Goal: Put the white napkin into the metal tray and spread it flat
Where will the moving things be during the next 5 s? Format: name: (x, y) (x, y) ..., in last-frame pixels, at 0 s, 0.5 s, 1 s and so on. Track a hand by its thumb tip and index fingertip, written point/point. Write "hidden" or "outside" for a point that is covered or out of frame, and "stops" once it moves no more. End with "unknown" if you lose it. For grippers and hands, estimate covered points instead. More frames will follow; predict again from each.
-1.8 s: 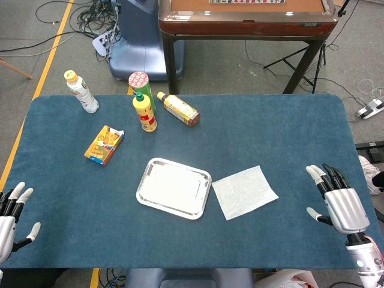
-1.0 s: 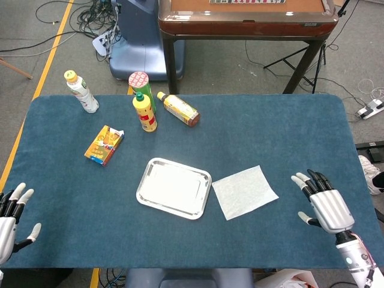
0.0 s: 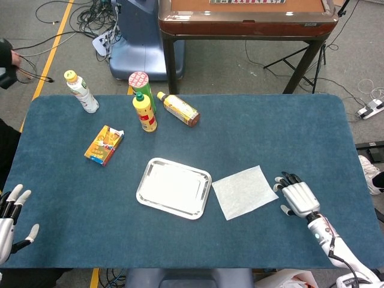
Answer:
white napkin: (245, 193) (245, 193) (244, 192) (240, 188) (234, 180) (213, 166) (190, 171) (175, 186) (171, 193) (172, 195) (170, 196)
left robot hand: (37, 226)/(30, 191) (35, 226)/(28, 192) (35, 226)/(27, 192) (34, 226)/(26, 191) (35, 225)/(27, 190) (34, 224)/(27, 190) (31, 226)/(22, 192) (27, 228)/(17, 194) (22, 230)/(12, 196) stops
right robot hand: (282, 206)/(275, 190) (273, 203)/(268, 189) (270, 199)/(267, 190) (267, 192)/(265, 186) (252, 174)/(251, 169) (229, 168)/(228, 161) (202, 173)/(199, 165) (186, 185)/(182, 178) (182, 190)/(178, 183) (186, 194)/(182, 187) (184, 198)/(180, 190)

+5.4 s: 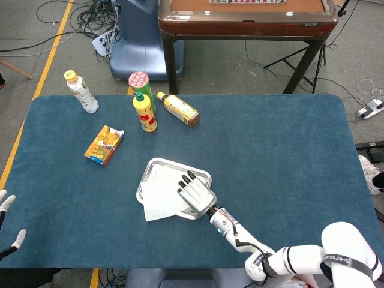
white napkin: (169, 197) (169, 197) (169, 197) (169, 197) (169, 197) (170, 196) (170, 192) (170, 191) (172, 190) (175, 187) (176, 186)
left robot hand: (24, 230)/(14, 196) (23, 231)/(13, 196) (22, 231)/(12, 197) (21, 232)/(11, 197) (19, 233)/(9, 198) (16, 234)/(5, 200) (14, 234)/(3, 200) (13, 235)/(2, 200) (12, 235)/(0, 201) stops
right robot hand: (183, 200)/(178, 192) (178, 206)/(171, 197) (173, 214)/(163, 205) (174, 225)/(161, 215) (171, 229)/(156, 220) (166, 226)/(152, 218) (163, 219)/(150, 211) (163, 212)/(150, 204) (164, 207)/(153, 199) (165, 202)/(154, 194) (165, 197)/(155, 189)

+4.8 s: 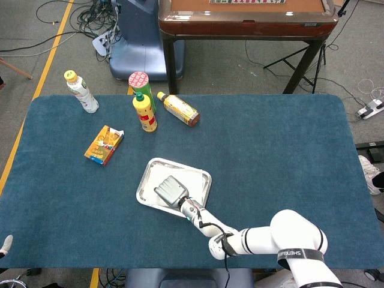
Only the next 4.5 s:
left robot hand: (11, 236)/(0, 202) (10, 237)/(0, 203) (8, 238)/(0, 204) (13, 236)/(1, 202) (14, 235)/(3, 201) (14, 235)/(3, 201) (17, 233)/(6, 199) (25, 228)/(16, 194) (33, 224)/(25, 190) (38, 223)/(31, 189)
right robot hand: (165, 199)/(155, 190) (164, 194)/(154, 185) (166, 194)/(156, 185) (194, 202)/(187, 193) (196, 206)/(189, 197) (196, 208)/(188, 200) (213, 197)/(204, 184) (257, 182)/(248, 160) (302, 190)/(298, 159) (316, 209)/(315, 170)

